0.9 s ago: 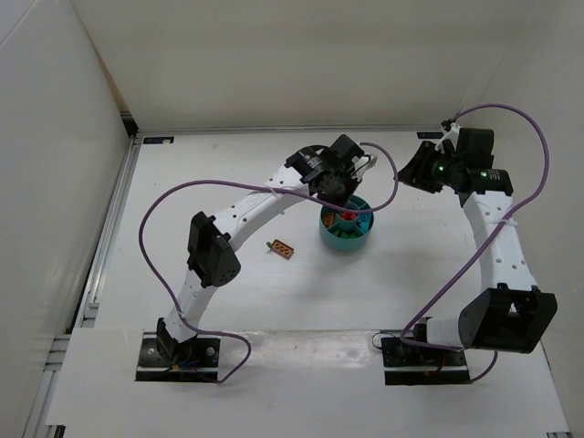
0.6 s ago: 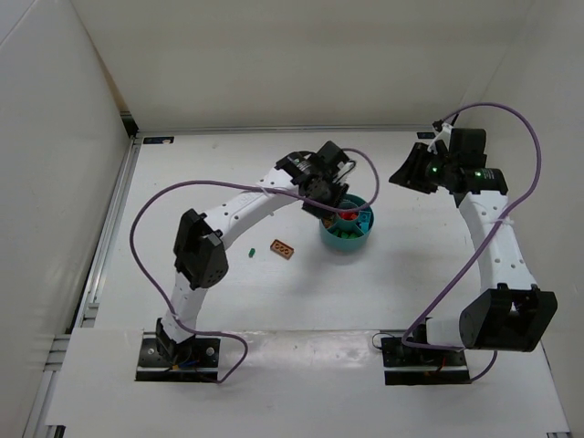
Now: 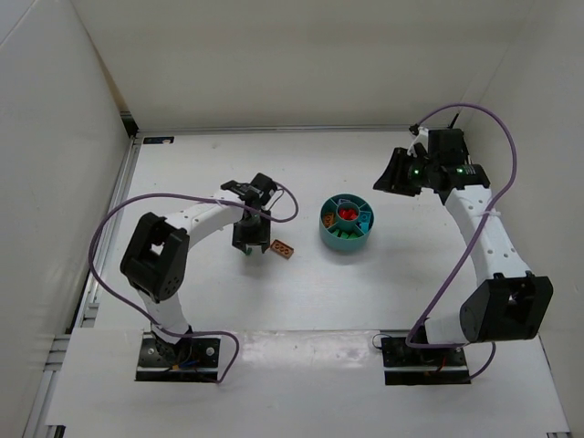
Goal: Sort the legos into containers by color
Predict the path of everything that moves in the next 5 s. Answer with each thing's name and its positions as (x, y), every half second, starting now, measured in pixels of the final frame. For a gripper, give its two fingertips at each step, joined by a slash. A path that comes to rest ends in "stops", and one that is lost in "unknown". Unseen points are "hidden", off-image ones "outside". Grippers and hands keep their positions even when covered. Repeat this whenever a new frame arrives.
small green lego: (249, 251) (249, 251) (249, 251) hidden hidden hidden (345, 234) (345, 234) (345, 234) (345, 234) hidden
robot's left gripper: (245, 250)/(262, 250) (244, 249)/(254, 249) (247, 251)/(250, 251) (301, 221)/(304, 222) (346, 216)/(349, 218) (342, 216)/(354, 224) (319, 213)/(338, 222) (206, 252)/(238, 246) (193, 275)/(224, 264) stops
robot's right gripper: (375, 186)/(384, 188) (372, 190)/(381, 192) (372, 190)/(381, 193) (381, 190)/(389, 192) (399, 190)/(407, 193) (398, 190)/(406, 193) (370, 197)/(381, 197) (298, 234)/(307, 225) (276, 249)/(288, 235) (274, 253)/(286, 237) (275, 251)/(282, 241)

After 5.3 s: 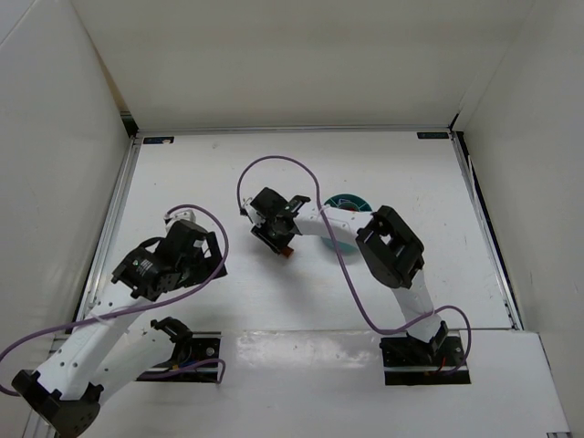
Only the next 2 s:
flat orange lego plate: (282, 248) (300, 201) (316, 208) (324, 214) (327, 218)
robot's left gripper: (191, 277)/(223, 268) (198, 270)/(230, 262) (203, 263)/(235, 256) stops
robot's right gripper: (276, 249)/(281, 242) (293, 195)/(299, 189) (308, 203)/(314, 198) (316, 206)/(323, 201) (316, 202)/(330, 192)

